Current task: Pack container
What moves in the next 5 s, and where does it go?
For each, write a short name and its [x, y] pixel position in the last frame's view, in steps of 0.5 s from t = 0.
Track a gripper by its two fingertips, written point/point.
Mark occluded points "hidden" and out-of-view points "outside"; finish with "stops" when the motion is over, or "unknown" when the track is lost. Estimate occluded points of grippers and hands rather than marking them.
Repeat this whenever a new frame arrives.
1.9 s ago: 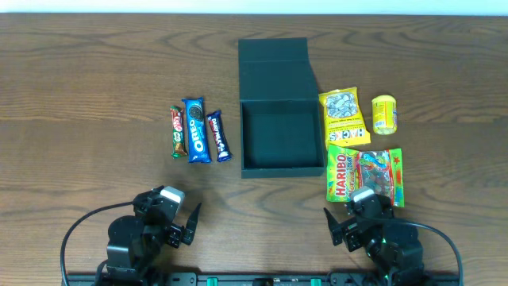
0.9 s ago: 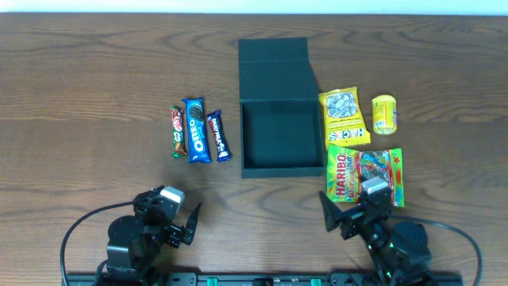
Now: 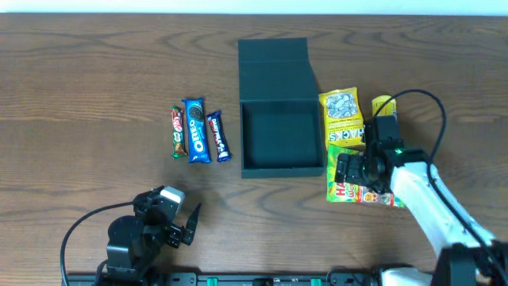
green Haribo bag: [365, 175] [369, 178] [340, 163] [292, 134] [281, 136] [272, 138] stops
blue Oreo pack: [196, 130] [196, 130] [196, 130] [196, 130] [196, 130] [196, 130] [196, 130] [196, 130] [196, 130] [252, 91] [277, 112]
left gripper: [161, 189]/[200, 203] [161, 189]/[200, 203] [161, 189]/[200, 203] [161, 189]/[200, 203] [161, 189]/[200, 203] [162, 189]/[202, 202] [167, 165]/[206, 175] [181, 133]/[208, 137] [186, 132]/[207, 135] [240, 95]/[262, 100] [225, 107]/[253, 115]
right gripper: [337, 165]/[379, 168] [346, 165]/[368, 166] [327, 152]/[347, 150] [298, 132]/[319, 127] [308, 139]/[334, 131] [315, 158]/[347, 146] [312, 186]/[348, 172] [310, 188]/[346, 173] [312, 186]/[347, 172] [365, 169]/[394, 165] [350, 140]/[379, 140]

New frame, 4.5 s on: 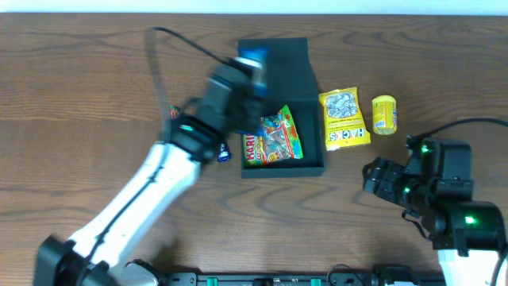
blue Oreo pack: [252, 91] [277, 112] [302, 133] [307, 137] stops
yellow Hacks bag: [344, 118] [344, 118] [344, 118] [317, 130] [284, 144] [276, 146] stops
left gripper: [240, 95]/[262, 100] [225, 107]/[253, 115] [211, 119]/[245, 130] [195, 124]/[230, 134] [178, 127]/[213, 135] [175, 128]/[209, 137] [175, 130]/[209, 139] [175, 131]/[209, 140] [175, 132]/[209, 142] stops
right gripper: [365, 169]/[394, 165] [350, 140]/[379, 140] [335, 111]/[365, 115] [308, 120]/[331, 117] [278, 137]/[293, 125] [271, 144]/[285, 129] [270, 149]/[284, 132] [268, 149]/[282, 132] [266, 143]/[279, 128] [300, 130]/[320, 122] [342, 115]/[371, 115]

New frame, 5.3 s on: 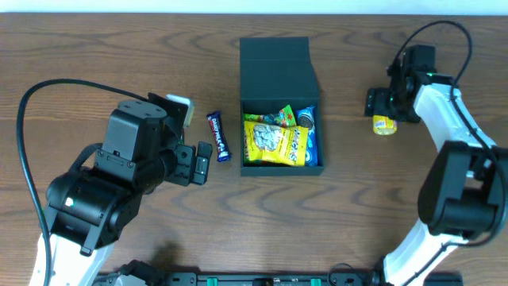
small yellow bottle: [384, 114] [335, 112] [286, 110] [267, 114] stops
dark blue Dairy Milk bar: [218, 136] [218, 136] [218, 136] [218, 136] [218, 136] [218, 136] [217, 136] [215, 137] [213, 138] [268, 137] [312, 137]
left gripper: [177, 137]/[210, 146] [177, 136]/[211, 146] [178, 136]/[212, 146] [178, 136]/[212, 145] [177, 134]/[211, 144] [190, 131]/[222, 139] [208, 129]/[237, 135] [207, 131]/[229, 136] [206, 133]/[221, 137] [260, 133]/[278, 138] [280, 132]/[302, 138]
right gripper: [367, 106]/[402, 110] [325, 112]/[348, 105] [282, 118]/[294, 100] [264, 118]/[275, 98] [263, 112]/[275, 95] [289, 105]/[301, 88] [333, 102]/[346, 88] [333, 104]/[346, 89] [333, 105]/[346, 90] [361, 104]/[372, 95] [384, 104]/[392, 99]

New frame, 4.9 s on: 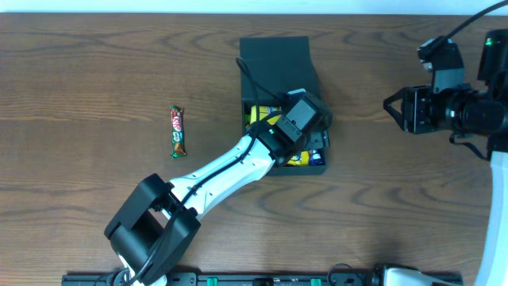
dark green lidded box: [282, 107] [282, 107] [282, 107] [282, 107] [282, 107] [282, 107] [282, 107] [275, 106] [268, 106] stops
green Haribo bag: [274, 137] [274, 137] [274, 137] [274, 137] [274, 137] [274, 137] [274, 137] [267, 135] [260, 133] stops
blue Oreo pack: hidden [310, 136] [310, 136] [310, 136] [310, 136] [310, 136] [310, 136] [303, 136] [296, 137] stops
yellow Hacks bag: [278, 145] [278, 145] [278, 145] [278, 145] [278, 145] [278, 145] [278, 145] [269, 144] [261, 143] stops
small yellow bottle: [269, 117] [269, 117] [269, 117] [269, 117] [269, 117] [269, 117] [269, 117] [263, 115] [256, 113] stops
dark blue Dairy Milk bar: [312, 137] [311, 136] [310, 136] [310, 136] [310, 136] [311, 136] [312, 136] [304, 137] [297, 137] stops
red and green KitKat bar: [177, 131] hidden hidden hidden [256, 100] [294, 114] [300, 126] [292, 126] [285, 127] stops
left gripper: [303, 132]/[323, 138] [187, 133]/[217, 138] [168, 134]/[192, 138] [172, 135]/[187, 137] [226, 116]/[241, 120] [274, 118]/[291, 123] [229, 110]/[256, 117] [223, 124]/[240, 129] [217, 138]/[225, 141] [214, 97]/[220, 100] [220, 82]/[225, 85]
right gripper: [384, 104]/[392, 98] [384, 105]/[391, 99] [383, 107]/[391, 101] [383, 109]/[391, 102] [390, 104]/[397, 99] [394, 104]/[400, 98] [396, 107]/[401, 100] [352, 125]/[355, 119] [308, 143]/[310, 137] [310, 108]/[311, 103] [308, 90]/[310, 86]

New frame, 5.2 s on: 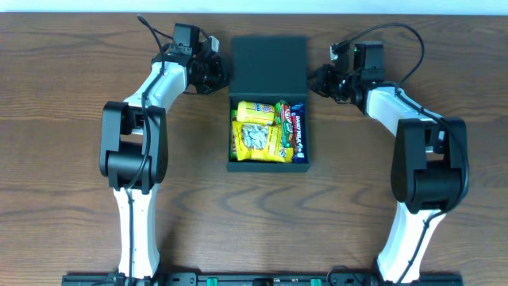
dark green lidded box: [268, 104] [269, 97] [265, 127] [264, 135] stops
left gripper: [223, 75]/[227, 79] [223, 57]/[225, 64] [217, 85]/[221, 91] [190, 145]/[212, 151] [159, 208]/[202, 216] [160, 191]/[200, 200] [160, 184]/[198, 193] stops
right gripper: [308, 83]/[310, 79] [316, 76]/[318, 66] [317, 101]/[318, 95] [322, 163]/[337, 153] [329, 234]/[362, 215] [329, 234]/[361, 217] [328, 234]/[360, 218] [359, 204]/[404, 202] [361, 198]/[406, 198] [354, 200]/[394, 198] [349, 201]/[387, 198]

